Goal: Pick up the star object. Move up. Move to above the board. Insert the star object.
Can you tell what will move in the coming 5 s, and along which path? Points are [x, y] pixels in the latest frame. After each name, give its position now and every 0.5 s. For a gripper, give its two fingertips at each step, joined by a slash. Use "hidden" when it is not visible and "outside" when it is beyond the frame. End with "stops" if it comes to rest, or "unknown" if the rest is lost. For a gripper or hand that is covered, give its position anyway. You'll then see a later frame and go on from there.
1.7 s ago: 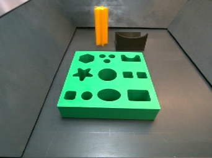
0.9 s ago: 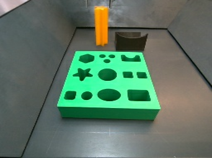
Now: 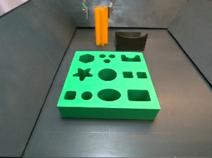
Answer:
orange star peg: [101, 26] [101, 26] [101, 26] [101, 26] [101, 26] [100, 26] [100, 25] [100, 20] [106, 11] [113, 4] [113, 3]
gripper: [108, 18]/[89, 19] [107, 20]/[90, 22] [107, 21]/[91, 24] [106, 20]/[92, 24] [104, 21]/[98, 23] [103, 21]/[97, 23] [102, 21]/[96, 22] [103, 13]/[96, 15] [108, 0]/[101, 2] outside outside

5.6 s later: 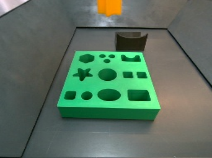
orange star peg: [110, 3] [107, 4] [105, 9] [104, 17] [101, 24] [94, 31] [87, 37] [83, 42] [79, 47] stops
gripper: outside outside outside [110, 3]/outside [106, 15]/[94, 11] [98, 26]/[88, 21] [92, 31]/[83, 26] [87, 38]/[78, 32] [84, 44]/[75, 38] stops

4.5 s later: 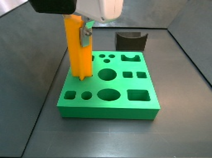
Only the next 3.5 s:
orange star peg: [80, 48] [80, 48] [79, 50] [77, 52] [78, 60] [79, 67] [80, 68] [80, 69]
green board with shaped holes: [108, 83] [108, 83] [107, 83] [106, 83] [106, 88] [107, 89] [109, 88] [109, 89]
gripper: [84, 44]/[74, 38] [84, 44]/[74, 38] [83, 44]/[74, 39] [81, 49]/[73, 44] [81, 60]/[74, 53] [83, 68]/[74, 61] stops

